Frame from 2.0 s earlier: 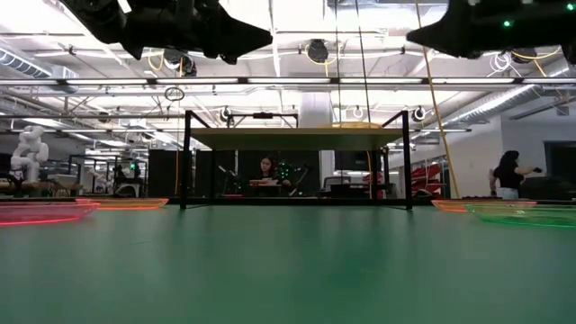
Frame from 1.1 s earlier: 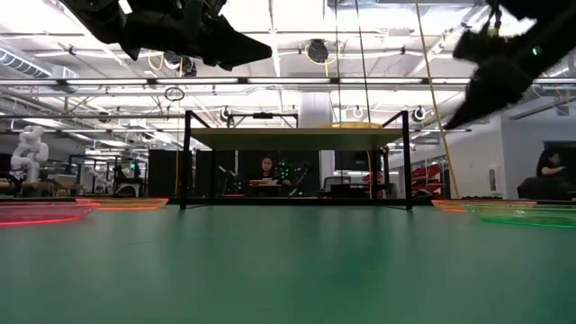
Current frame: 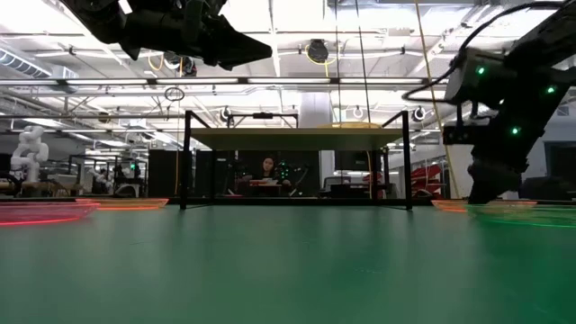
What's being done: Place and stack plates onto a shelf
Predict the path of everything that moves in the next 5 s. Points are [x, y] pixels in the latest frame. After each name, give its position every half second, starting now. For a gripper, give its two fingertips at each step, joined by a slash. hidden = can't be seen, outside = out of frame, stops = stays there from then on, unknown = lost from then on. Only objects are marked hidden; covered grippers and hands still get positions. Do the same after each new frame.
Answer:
translucent orange plate: [483, 206] [483, 206] [441, 136] [398, 67] [358, 88] [347, 116] [349, 125] stops
robot's left gripper: [272, 52]/[270, 50] [272, 52]/[270, 50] [272, 54]/[270, 51] [272, 49]/[271, 47] [273, 49]/[271, 46] [272, 50]/[271, 47] [272, 50]/[271, 48] [272, 54]/[270, 51] [259, 45]/[259, 44] [183, 91]/[178, 87] [45, 117]/[26, 109]
robot's right gripper: [470, 202]/[472, 196] [468, 201]/[468, 201] [436, 120]/[436, 120] [387, 43]/[387, 43] [342, 73]/[342, 73] [332, 101]/[333, 101] [332, 94]/[336, 92] [364, 55]/[366, 56] [391, 53]/[392, 55] [394, 44]/[395, 47] outside/[400, 3]

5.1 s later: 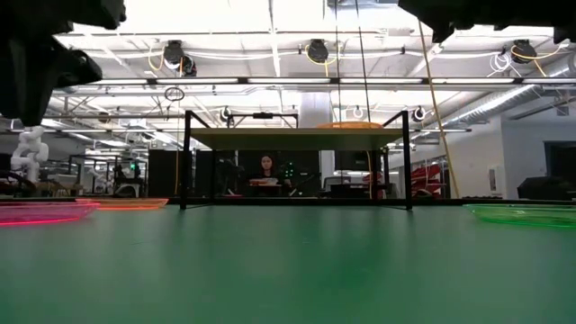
translucent pink plate: [34, 212] [34, 204] [29, 208] [25, 211] [21, 212] [23, 212] [80, 193] [178, 152] [288, 87] [323, 94] [345, 106]
robot's left gripper: [32, 126]/[13, 118] [23, 212]/[7, 214] [60, 165]/[52, 164] [29, 203]/[23, 207] [40, 204]/[37, 209] [32, 210]/[29, 215] [43, 204]/[43, 204] [171, 118]/[171, 118] [282, 76]/[282, 76] [319, 82]/[319, 82] [335, 106]/[335, 107]
robot's right gripper: outside/[401, 0] outside outside/[402, 3] outside/[402, 4] outside/[401, 5] outside/[401, 5] outside/[401, 5] [405, 3]/[401, 10] [404, 13]/[401, 18] [403, 22]/[401, 26] [400, 26]/[400, 29]

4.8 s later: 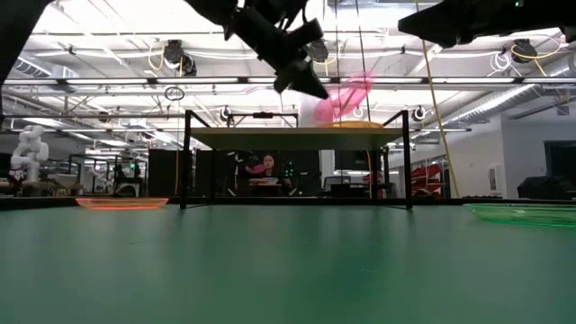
translucent pink plate: [344, 98] [346, 117] [347, 124] stops
robot's left gripper: [328, 95]/[328, 96] [333, 111]/[332, 114] [322, 88]/[323, 92] [302, 19]/[303, 19] [271, 48]/[274, 48] [247, 61]/[250, 60] stops
robot's right gripper: [402, 22]/[401, 26] [399, 32]/[399, 35] [399, 36]/[399, 39] [399, 39]/[399, 41] [399, 39]/[399, 42] [397, 43]/[400, 47] [394, 31]/[396, 35] [406, 83]/[406, 86] [432, 155]/[430, 156] [470, 176]/[467, 181] [468, 186]/[466, 190]

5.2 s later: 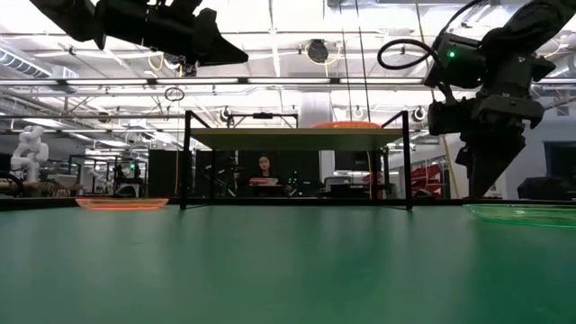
translucent green plate: [535, 214] [532, 215] [510, 213] [436, 174] [337, 114] [291, 107] [275, 116] [263, 123] stops
robot's left gripper: [246, 58]/[249, 57] [246, 58]/[249, 57] [246, 58]/[249, 57] [246, 58]/[249, 57] [246, 58]/[249, 57] [248, 47]/[251, 47] [246, 48]/[249, 49] [246, 49]/[249, 50] [246, 51]/[249, 51] [244, 64]/[247, 65] [240, 77]/[243, 77]
robot's right gripper: [477, 189]/[473, 193] [480, 202]/[477, 206] [476, 203]/[476, 203] [422, 164]/[422, 164] [344, 79]/[344, 79] [296, 82]/[296, 82] [282, 109]/[282, 109] [281, 112]/[282, 113] [280, 100]/[283, 102] [314, 51]/[314, 55] [363, 36]/[362, 40]

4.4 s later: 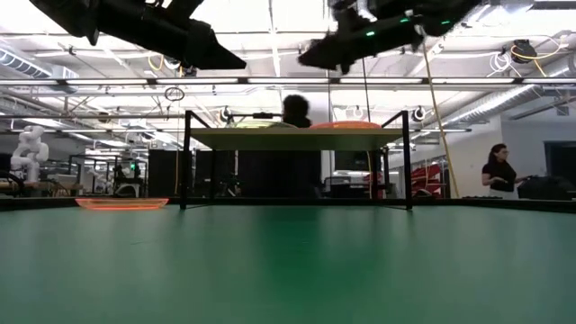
translucent orange plate: [121, 203] [121, 203] [121, 203] [121, 203] [121, 203] [121, 203] [121, 201] [120, 197] [119, 193] [144, 156] [176, 110]
robot's left gripper: [245, 64]/[247, 64] [241, 77]/[243, 78] [221, 95]/[223, 98] [185, 131]/[187, 134] [154, 150]/[156, 154] [140, 183]/[140, 188] [136, 195]/[137, 200] [132, 206]/[133, 210] [132, 200]/[132, 200] [156, 139]/[156, 139] [191, 103]/[191, 103]
robot's right gripper: [301, 58]/[303, 61] [359, 38]/[357, 42] [370, 43]/[368, 47] stops

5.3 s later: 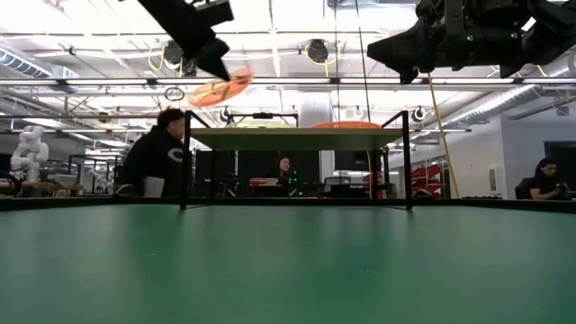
translucent orange plate: [220, 89] [260, 102] [258, 125] stops
robot's left gripper: [230, 80]/[230, 80] [265, 97]/[265, 97] [265, 98]/[266, 100] [267, 54]/[270, 54] [278, 28]/[280, 27] [270, 48]/[272, 47] [267, 51]/[270, 51] [211, 26]/[213, 23] [206, 25]/[208, 22] stops
robot's right gripper: [371, 46]/[368, 51] [371, 46]/[368, 51] [371, 46]/[368, 51] [371, 47]/[368, 51] [371, 46]/[368, 51] [372, 59]/[370, 65] [428, 106]/[424, 113] [548, 143]/[531, 156] outside outside [383, 121]/[383, 121]

